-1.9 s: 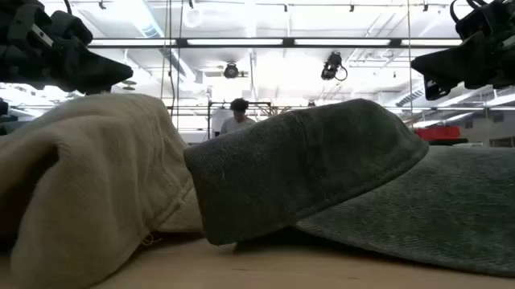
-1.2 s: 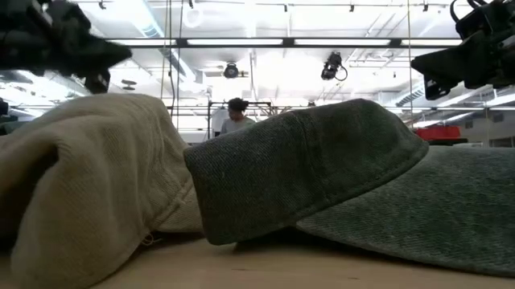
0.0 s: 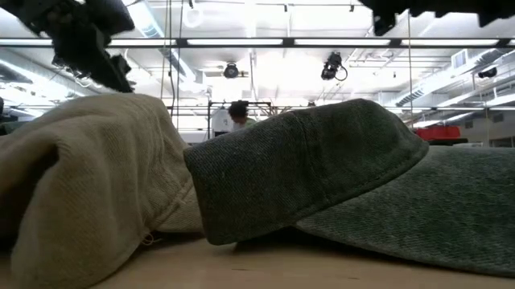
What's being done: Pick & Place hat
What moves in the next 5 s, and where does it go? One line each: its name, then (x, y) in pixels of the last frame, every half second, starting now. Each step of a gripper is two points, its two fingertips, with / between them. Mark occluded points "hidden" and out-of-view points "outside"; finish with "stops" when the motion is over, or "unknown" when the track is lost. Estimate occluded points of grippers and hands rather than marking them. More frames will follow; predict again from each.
dark green cap: hidden hidden hidden hidden (186, 105) (190, 140) hidden hidden hidden hidden hidden
robot's left gripper: (133, 95)/(123, 87) (132, 144)/(120, 145) (114, 172)/(109, 173) (139, 97)/(139, 97) (190, 88)/(190, 88) (185, 116)/(185, 117) (202, 147)/(202, 147) (202, 148)/(197, 153) (202, 142)/(200, 143) (204, 130)/(204, 130) (191, 156)/(190, 157)
robot's right gripper: outside (334, 8)/(321, 22) (334, 12)/(321, 25) (336, 15)/(323, 30) (333, 17)/(321, 30) (327, 16)/(314, 27) (331, 14)/(316, 26) (330, 11)/(316, 25) (328, 5)/(314, 19) (329, 8)/(315, 22) (329, 9)/(315, 22)

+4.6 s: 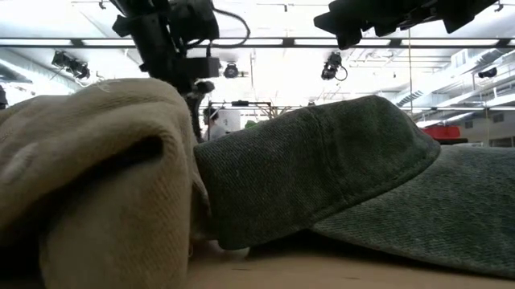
dark green cap: (358, 184) (358, 184) (358, 184) (358, 184) (330, 144) (303, 104) (275, 64) (260, 57) (247, 56) (242, 68) (210, 89)
tan cap: (103, 183) (103, 183) (103, 183) (103, 183) (105, 183) (107, 183) (109, 183) (109, 183) (109, 183) (111, 184) (116, 189)
robot's left gripper: (199, 138)/(198, 138) (192, 155)/(190, 157) (200, 122)/(197, 128) (197, 67)/(194, 66) (194, 64)/(191, 60) (195, 48)/(189, 34) (248, 41)/(241, 26) (279, 58)/(272, 48) (270, 72)/(266, 68) (257, 81)/(257, 81) (201, 36)/(201, 36)
robot's right gripper: (329, 9)/(315, 22) (329, 9)/(315, 23) outside/(313, 7) (411, 26)/(360, 55) (429, 151)/(385, 159) (369, 39)/(367, 39) (318, 47)/(317, 47) (313, 41)/(312, 41) (288, 31)/(286, 30) (292, 33)/(272, 28) outside

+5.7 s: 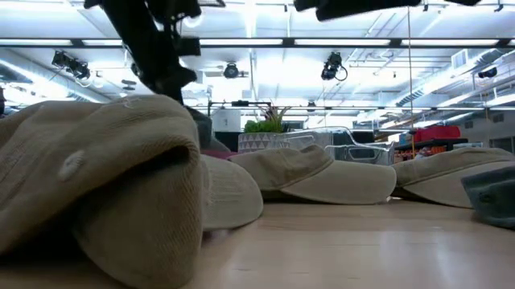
dark green cap: (171, 135) (165, 141) (161, 144) stops
dark green cap: (497, 197) (497, 197) (497, 197) (497, 197) (497, 197) (497, 197) (498, 194) (487, 155) (375, 79) (320, 78) (292, 87)
robot's left gripper: (182, 109)/(182, 109) (172, 129)/(172, 129) (162, 136)/(169, 138) (169, 95)/(175, 91) (182, 50)/(181, 39) (185, 62)/(182, 52) (194, 61)/(192, 50) (185, 53)/(180, 40) (217, 23)/(214, 5) (250, 28)/(252, 16) (263, 63)/(268, 45)
robot's right gripper: (319, 17)/(299, 9) (324, 34)/(304, 26) (322, 36)/(303, 29) (331, 23)/(313, 24) outside/(497, 47) outside outside outside (329, 52)/(329, 52) (276, 52)/(276, 52) (274, 67)/(274, 67)

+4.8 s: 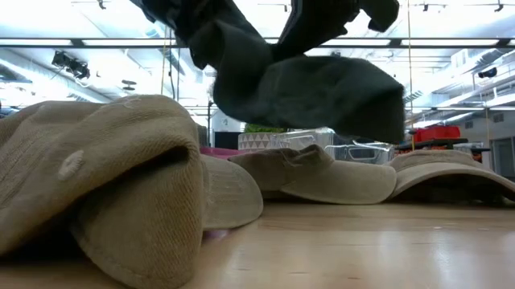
dark green cap: (298, 85) (283, 90) (272, 74) (261, 74) (202, 52) (160, 85) (153, 114) (155, 127) stops
robot's left gripper: (259, 64)/(263, 50) (266, 60)/(272, 41) (249, 87)/(255, 78) (242, 95)/(242, 95) (194, 68)/(194, 68) (155, 86)/(155, 87) (148, 128)/(146, 130) (144, 105)/(140, 108) (148, 38)/(146, 36) (171, 48)/(166, 42) (188, 45)/(183, 35)
robot's right gripper: (274, 61)/(274, 61) (268, 70)/(268, 69) (263, 62)/(263, 61) (251, 47)/(250, 45) (278, 20)/(277, 13) (300, 25)/(300, 20) (299, 27)/(300, 23) (296, 35)/(296, 31) (283, 51)/(285, 48) (297, 67)/(296, 60) (306, 109)/(318, 110)

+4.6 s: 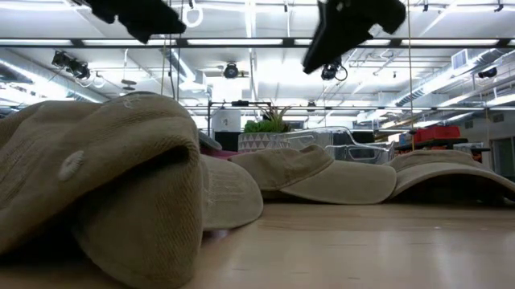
tan cap: (311, 177) (314, 177) (317, 177) (319, 177) (323, 179) (329, 181) (319, 157) (323, 153) (326, 149) (325, 153) (322, 159)
robot's left gripper: (183, 30)/(177, 21) (188, 46)/(183, 36) (188, 47)/(182, 37) (187, 48)/(182, 39) (185, 54)/(179, 46) (184, 56)/(178, 48) (183, 58)/(177, 50) stops
robot's right gripper: (307, 73)/(306, 67) (298, 122)/(313, 124) (304, 155)/(320, 159) (310, 147)/(326, 149) (315, 155)/(332, 158) (322, 164)/(323, 163) (306, 39)/(306, 39) (343, 62)/(342, 62) (320, 125)/(320, 125) (317, 136)/(317, 133) (321, 106)/(325, 102)

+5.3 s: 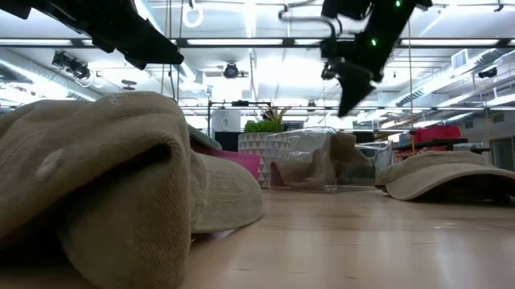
tan cap: (320, 162) (320, 164) (325, 170) (326, 171) (326, 171) (326, 171) (326, 171) (326, 171) (326, 171) (329, 173) (335, 175)
tan cap: (447, 177) (447, 177) (447, 177) (447, 177) (447, 177) (443, 180) (439, 178) (363, 95) (335, 98) (341, 152) (344, 161)
clear plastic bin: (328, 160) (328, 160) (327, 160) (327, 161) (327, 161) (327, 161) (327, 161) (327, 161) (327, 161) (330, 161) (339, 161)
robot's right gripper: (340, 118)/(342, 117) (331, 144)/(331, 144) (326, 157)/(327, 156) (350, 80)/(349, 81) (432, 126)/(428, 125) (452, 179)/(448, 176) (442, 176)/(442, 176) (371, 73)/(371, 73) (325, 73)/(325, 73) (334, 141)/(334, 141) (322, 134)/(329, 135)

